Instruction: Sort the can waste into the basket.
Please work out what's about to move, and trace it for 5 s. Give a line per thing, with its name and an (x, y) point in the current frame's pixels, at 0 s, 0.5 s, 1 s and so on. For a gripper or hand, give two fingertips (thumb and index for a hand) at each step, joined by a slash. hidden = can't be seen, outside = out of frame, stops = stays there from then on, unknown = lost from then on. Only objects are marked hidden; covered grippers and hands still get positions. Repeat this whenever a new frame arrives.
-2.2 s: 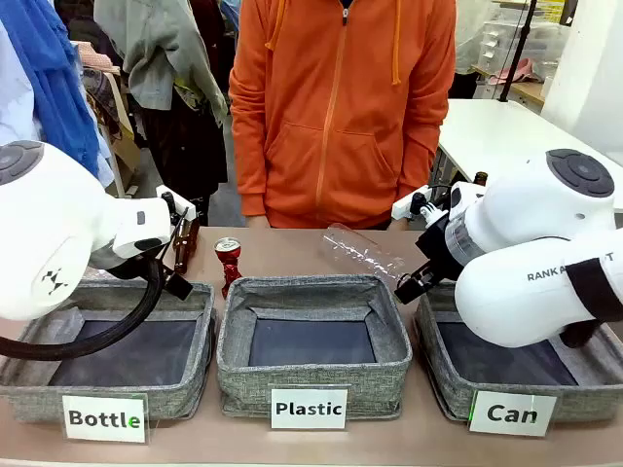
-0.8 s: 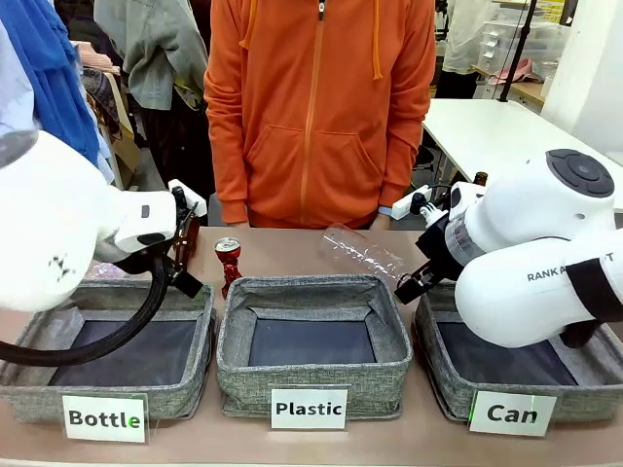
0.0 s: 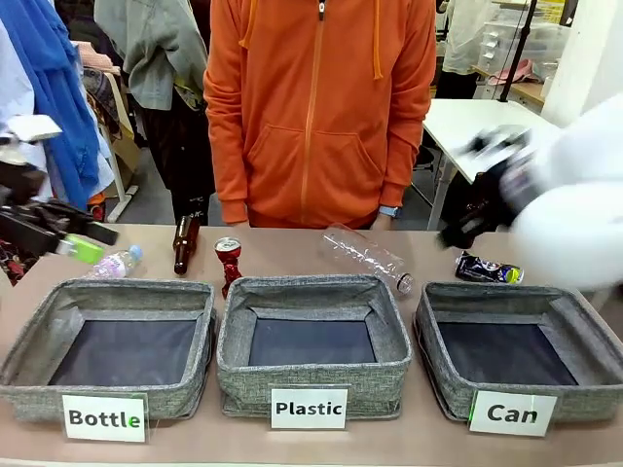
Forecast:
brown glass bottle: (185, 243) (185, 243) (185, 243) (185, 243) (189, 241) (205, 226) (212, 200) (194, 229) (160, 295) (136, 350) (148, 356)
hand on the left: (247, 231)/(239, 241) (246, 231)/(239, 241) (253, 227)/(245, 237) (247, 226)/(235, 234) (201, 233)/(173, 242) (216, 219)/(190, 239) (230, 184)/(211, 218) (219, 204)/(202, 240) (193, 260)/(172, 290) (178, 280)/(159, 303) (212, 217)/(205, 229)
hand on the right: (371, 232)/(378, 241) (371, 232)/(378, 241) (371, 232)/(378, 241) (371, 231)/(378, 241) (371, 230)/(378, 240) (371, 230)/(378, 239) (371, 230)/(378, 240) (370, 230)/(377, 239) (370, 228)/(376, 237) (366, 227)/(372, 236) (350, 228)/(357, 238)
robot's left gripper: (94, 255)/(114, 238) outside/(6, 224) outside outside/(11, 236) outside/(22, 229) (104, 216)/(118, 226) (130, 221)/(140, 219) outside outside outside (38, 211)/(41, 210)
robot's right gripper: (486, 223)/(447, 240) outside outside outside stops

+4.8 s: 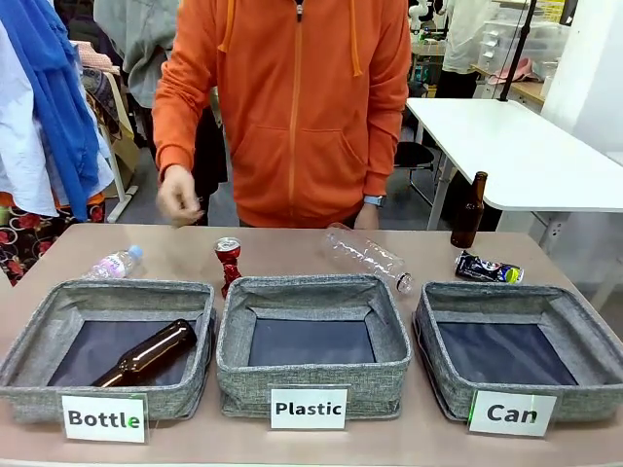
small plastic bottle with blue cap: (111, 268) (111, 268) (111, 268) (111, 268) (111, 268) (111, 268) (121, 262) (174, 232) (239, 203) (262, 252) (285, 302)
hand on the left: (198, 208)/(192, 221) (233, 231)/(225, 240) (228, 229)/(220, 239) (246, 222)/(238, 231) (245, 223)/(233, 230) (165, 256)/(132, 258) (137, 264)/(101, 272) (180, 215)/(157, 245) (230, 182)/(241, 215) (263, 196)/(263, 235) (297, 210)/(286, 255)
hand on the right: (355, 228)/(362, 237) (343, 229)/(349, 238) (345, 229)/(351, 238) (353, 229)/(360, 239) (360, 230)/(367, 240) stops
robot's left gripper: outside/(6, 213) outside/(6, 212) (105, 235)/(105, 222) (180, 253)/(184, 224) (173, 258)/(177, 230) (130, 242)/(142, 219) outside outside outside outside/(25, 230) (132, 253)/(149, 223)

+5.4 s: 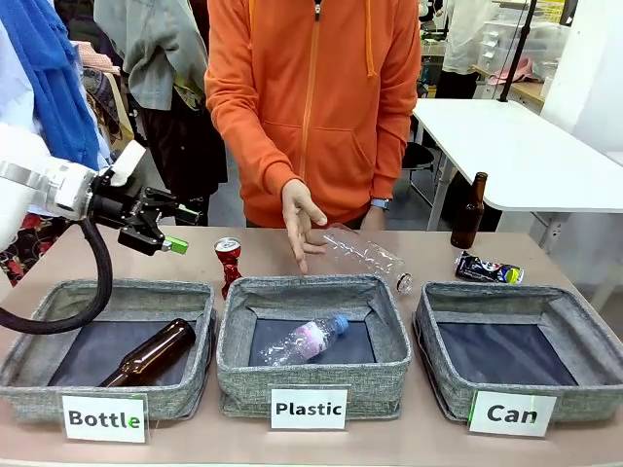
small plastic bottle with blue cap: (304, 341) (309, 345) (313, 348) (317, 350) (313, 347) stops
crushed red can: (230, 268) (230, 268) (230, 268) (230, 268) (230, 268) (230, 268) (226, 261) (214, 241) (190, 234) (150, 249) (134, 245)
brown glass bottle: (468, 213) (468, 213) (468, 213) (468, 213) (468, 213) (468, 213) (449, 204) (401, 181) (356, 170) (317, 178) (242, 229)
hand on the left: (324, 222)/(304, 271) (289, 225)/(273, 261) (254, 228)/(243, 250) (226, 231)/(219, 241) (227, 231)/(220, 241) (231, 231)/(224, 241) (242, 227)/(237, 237) (263, 215)/(262, 227) (282, 198)/(281, 216) (300, 175)/(290, 203) (256, 211)/(228, 239)
hand on the right: (361, 230)/(369, 239) (355, 229)/(362, 239) (348, 229)/(356, 239) (343, 229)/(351, 238) (353, 227)/(362, 235) (400, 218)/(416, 216) (418, 202)/(434, 202) (391, 177)/(400, 193) (369, 164)/(369, 186) (353, 171)/(343, 183) (349, 201)/(356, 207)
robot's left gripper: (189, 247)/(200, 217) (196, 260)/(206, 231) (215, 271)/(219, 244) (228, 272)/(232, 248) (232, 273)/(237, 250) (238, 273)/(244, 252) (244, 270)/(247, 257) (236, 249)/(239, 236) (183, 238)/(193, 222) (138, 255)/(151, 232) (141, 240)/(151, 217)

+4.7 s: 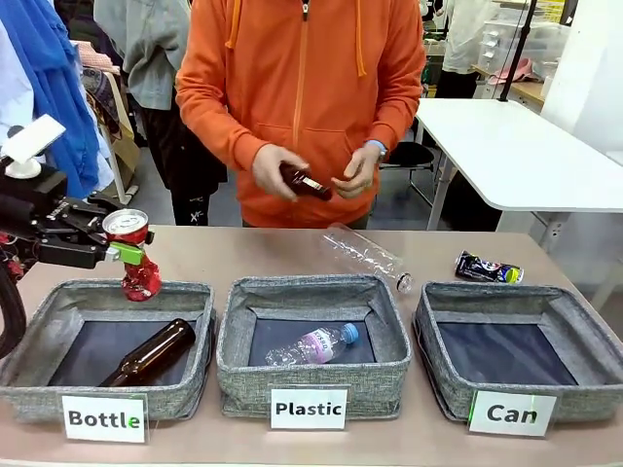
crushed red can: (133, 255) hidden hidden hidden hidden (16, 228) (301, 239) (438, 221) (470, 244) (507, 270) (547, 297)
brown glass bottle: (301, 181) (193, 259) (129, 310) (101, 345) (120, 344) stops
hand on the left: (307, 165)/(294, 198) (213, 240)/(178, 264) (156, 291)/(110, 309) (131, 326)/(80, 342) (202, 230)/(192, 245) (236, 229)/(228, 239) outside outside outside outside outside
hand on the right: (347, 174)/(333, 182) (360, 213)/(367, 220) (369, 225)/(376, 233) (367, 225)/(373, 233) (357, 228)/(365, 236) (343, 231)/(350, 239) (341, 230)/(349, 239) outside outside (342, 228)/(350, 236) outside
robot's left gripper: (145, 258)/(158, 236) (61, 226)/(77, 201) outside outside outside (40, 242)/(65, 209) (325, 258)/(342, 228) (459, 238)/(458, 213) (465, 236)/(465, 211) (542, 278)/(535, 259) (577, 311)/(566, 293)

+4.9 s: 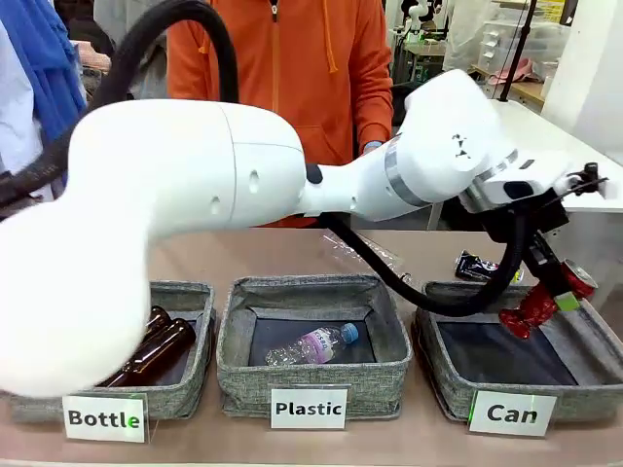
small plastic bottle with blue cap: (311, 347) (311, 347) (311, 347) (311, 347) (311, 347) (311, 346) (307, 341) (303, 335) (299, 329) stops
crushed red can: (547, 299) (546, 292) (526, 312) (505, 332) (489, 348) stops
large clear plastic bottle: (366, 257) (366, 257) (355, 236) (343, 214) (333, 205) (329, 242) (325, 272) (321, 302) (317, 333) (314, 351) (314, 351)
hand on the right: outside (370, 249)/(397, 259) (363, 229)/(369, 242) (355, 209)/(341, 226) (349, 196)/(316, 216) (347, 207)/(306, 225) (342, 206)/(314, 221) (337, 206)/(322, 217) (331, 205)/(329, 213) (348, 219)/(353, 225) (346, 225)/(351, 233)
robot's left gripper: (577, 310)/(566, 292) (574, 302)/(563, 284) (573, 298)/(554, 269) (515, 252)/(504, 234) (388, 187)/(377, 186) (174, 185)/(174, 208) (165, 190)/(166, 214) (165, 190)/(166, 214) (146, 205)/(148, 231) (175, 184)/(178, 224) (160, 181)/(167, 222)
robot's right gripper: outside outside outside outside outside/(596, 229) (534, 277)/(512, 223) (554, 250)/(551, 186) stops

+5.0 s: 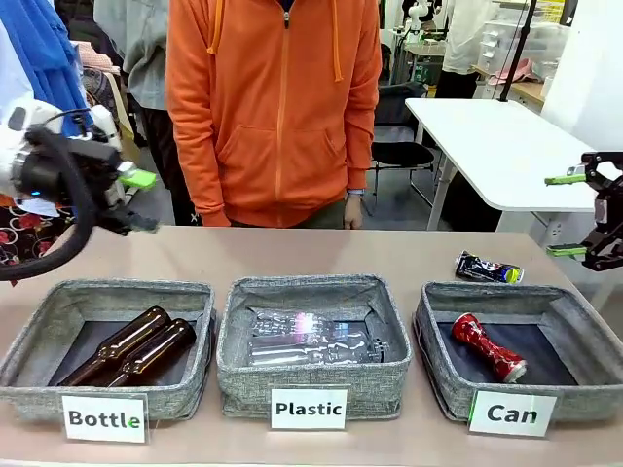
hand on the left: outside outside outside outside outside outside outside outside (230, 211)/(223, 218) (231, 229)/(223, 238) outside
hand on the right: (346, 225)/(351, 233) (346, 225)/(350, 233) (349, 222)/(354, 229) (352, 216)/(356, 223) outside outside outside outside outside (364, 227)/(370, 235) (359, 231)/(367, 239)
robot's left gripper: (160, 181)/(167, 222) (40, 222)/(68, 261) stops
robot's right gripper: (550, 250)/(547, 185) (550, 250)/(547, 186) (550, 250)/(547, 186) (544, 256)/(533, 196) (535, 228)/(496, 202) (547, 213)/(501, 209) (543, 232)/(500, 232) (538, 239)/(520, 257) (517, 260)/(512, 282) (513, 265)/(506, 286) (520, 258)/(511, 279)

